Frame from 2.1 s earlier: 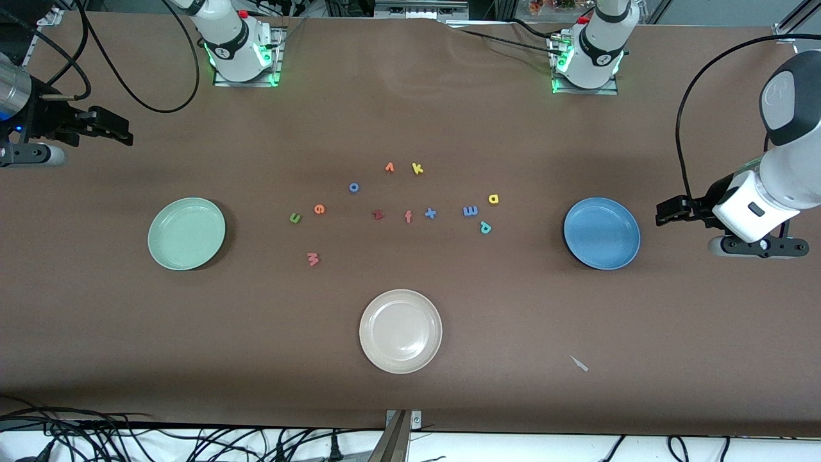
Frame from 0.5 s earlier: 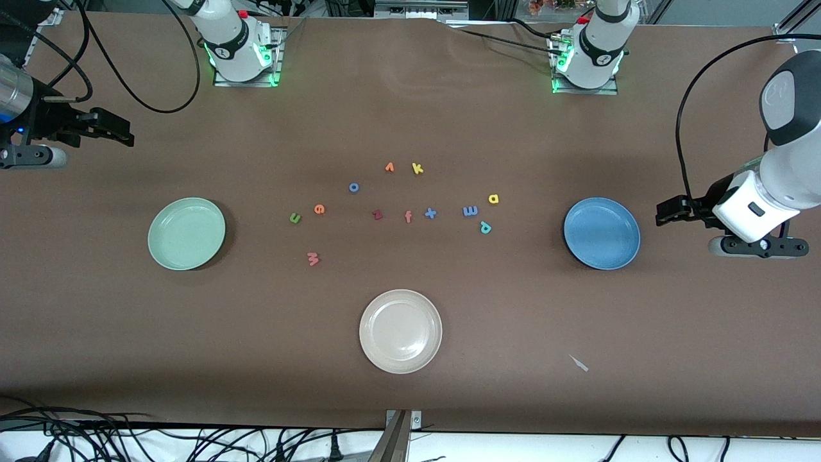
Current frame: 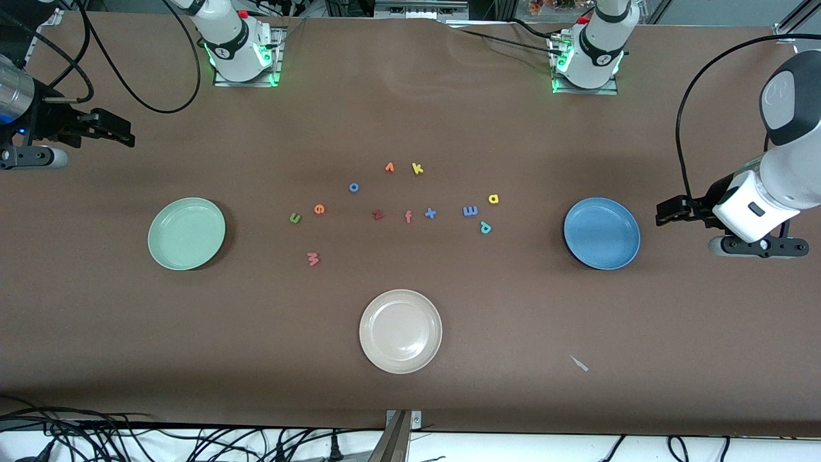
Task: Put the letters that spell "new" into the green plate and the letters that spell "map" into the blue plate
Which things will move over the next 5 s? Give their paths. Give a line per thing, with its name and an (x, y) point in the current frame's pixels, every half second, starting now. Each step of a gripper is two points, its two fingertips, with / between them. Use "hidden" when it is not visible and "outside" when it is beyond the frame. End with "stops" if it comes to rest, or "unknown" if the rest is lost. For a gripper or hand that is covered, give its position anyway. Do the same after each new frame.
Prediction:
robot's left gripper: (658, 220)/(704, 222) (658, 220)/(704, 222) (658, 220)/(704, 222) (658, 220)/(704, 222) (658, 220)/(704, 222) (658, 220)/(704, 222) (658, 220)/(704, 222) (658, 220)/(703, 222) (658, 220)/(703, 222) (653, 220)/(697, 222) (600, 221)/(642, 220)
robot's right gripper: (83, 143)/(131, 142) (83, 143)/(131, 142) (83, 143)/(131, 142) (83, 143)/(131, 142) (83, 143)/(132, 142) (83, 143)/(132, 142) (83, 143)/(132, 142) (83, 143)/(132, 142) (90, 148)/(138, 144) (115, 161)/(161, 155) (172, 181)/(216, 181)

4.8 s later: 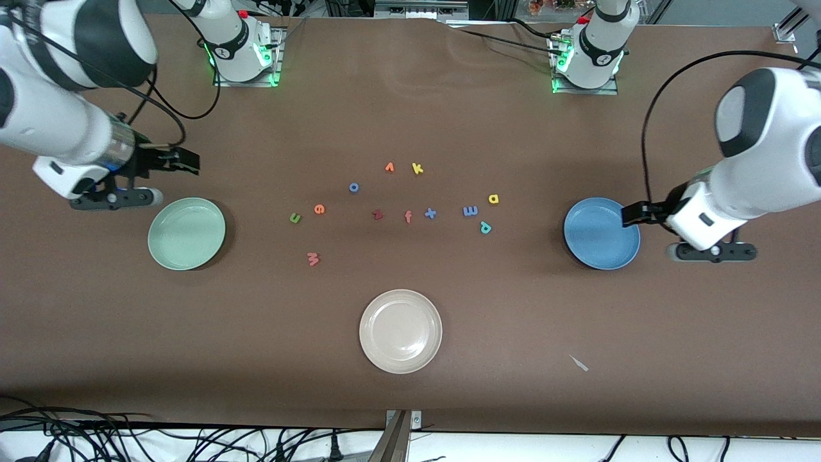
green letter n: (295, 218) (295, 218) (295, 218) (295, 218) (295, 218) (295, 218) (295, 218) (295, 218) (295, 218) (290, 219) (277, 221)
robot's left gripper: (625, 222)/(668, 222) (545, 224)/(584, 219) (500, 216)/(532, 207) (487, 203)/(514, 194) (482, 202)/(508, 194) (482, 200)/(507, 193) (484, 199)/(505, 194) (486, 199)/(500, 195) (487, 198)/(496, 195) (492, 198)/(501, 195) (541, 218)/(551, 215)
robot's right gripper: (150, 174)/(195, 171) (205, 186)/(246, 189) (246, 195)/(280, 204) (272, 205)/(303, 217) (280, 210)/(309, 221) (285, 209)/(309, 218) (290, 211)/(306, 217) (290, 212)/(304, 217) (290, 213)/(302, 217) (291, 214)/(300, 217) (283, 218)/(291, 221)

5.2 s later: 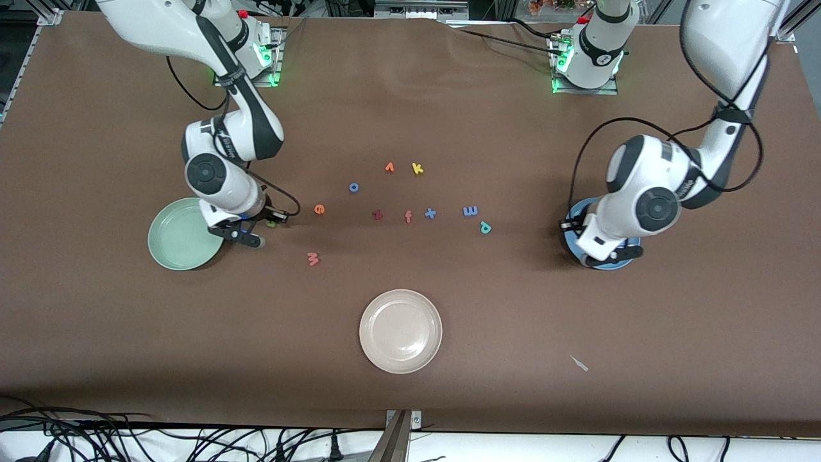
green letter n: (272, 222) (217, 222) (195, 223) (196, 226) hidden (196, 226) stops
robot's left gripper: (568, 225)/(579, 223) (624, 231)/(635, 231) (625, 235)/(636, 234) (620, 235)/(634, 235) (604, 243)/(637, 241) (545, 239)/(577, 227) (484, 233)/(512, 222) (474, 228)/(499, 219) (472, 225)/(494, 218) (475, 226)/(491, 221) (477, 227)/(489, 223)
robot's right gripper: (268, 218)/(276, 220) (217, 215)/(226, 217) (186, 216)/(197, 218) (180, 217)/(212, 223) (229, 213)/(262, 222) (277, 209)/(308, 220) (296, 203)/(325, 214) (305, 204)/(331, 213) (312, 207)/(327, 212) (315, 209)/(324, 212) (289, 215)/(299, 219)

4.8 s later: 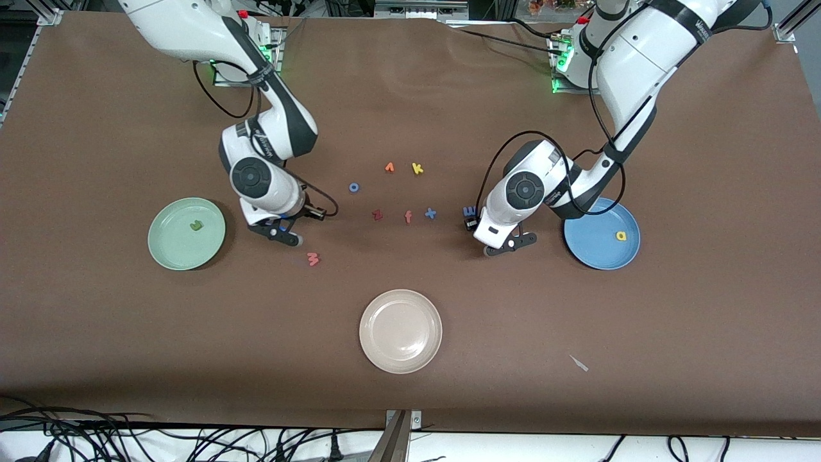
robot's left gripper: (475, 227)/(490, 222) (479, 227)/(486, 224) (482, 227)/(486, 226) (491, 228)/(495, 226) (548, 224)/(552, 223) (608, 221)/(612, 221) (600, 221)/(612, 220) (570, 226)/(605, 220) (507, 220)/(538, 211) (464, 212)/(494, 206) (460, 216)/(489, 209)
robot's right gripper: (305, 211)/(314, 215) (250, 217)/(259, 221) (195, 217)/(205, 220) (180, 218)/(201, 222) (197, 223)/(231, 231) (240, 226)/(274, 236) (273, 236)/(306, 242) (294, 246)/(328, 245) (294, 255)/(326, 247) (299, 262)/(327, 254) (304, 263)/(323, 257)

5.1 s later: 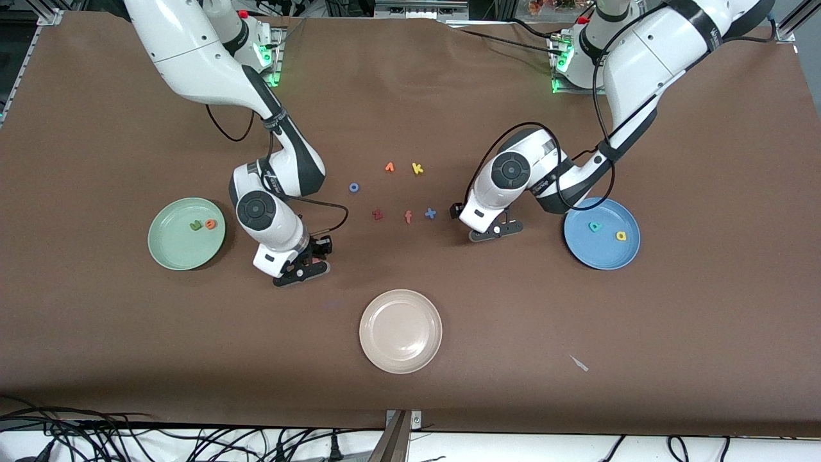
pink-red letter w: (313, 259) (313, 259) hidden hidden hidden hidden hidden hidden (164, 239) stops
robot's left gripper: (459, 215)/(489, 209) (458, 215)/(482, 209) (460, 214)/(478, 210) (461, 213)/(475, 210) (486, 222)/(500, 218) (563, 229)/(578, 226) (578, 237)/(592, 235) (574, 242)/(602, 237) (600, 260)/(638, 253) (587, 274)/(628, 267) (602, 269)/(647, 264)
robot's right gripper: (305, 263)/(323, 257) (309, 262)/(318, 259) (293, 256)/(302, 253) (254, 237)/(265, 237) (214, 226)/(224, 228) (175, 224)/(186, 226) (163, 222)/(198, 226) (173, 215)/(212, 217) (176, 200)/(217, 201) (140, 170)/(188, 168) (82, 135)/(133, 138)

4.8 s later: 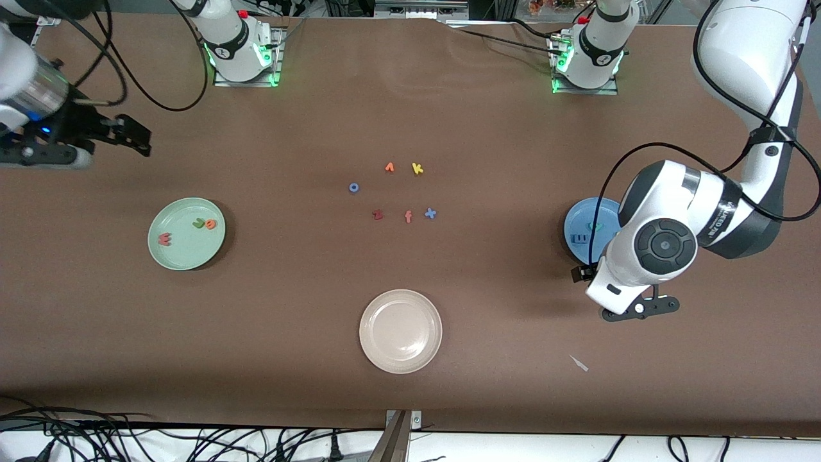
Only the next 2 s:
robot's left gripper: (585, 275)/(628, 267) (643, 248)/(692, 251) (671, 232)/(713, 233) (657, 238)/(702, 240) (659, 236)/(705, 238)
robot's right gripper: (96, 150)/(147, 152) (81, 132)/(130, 136) stops

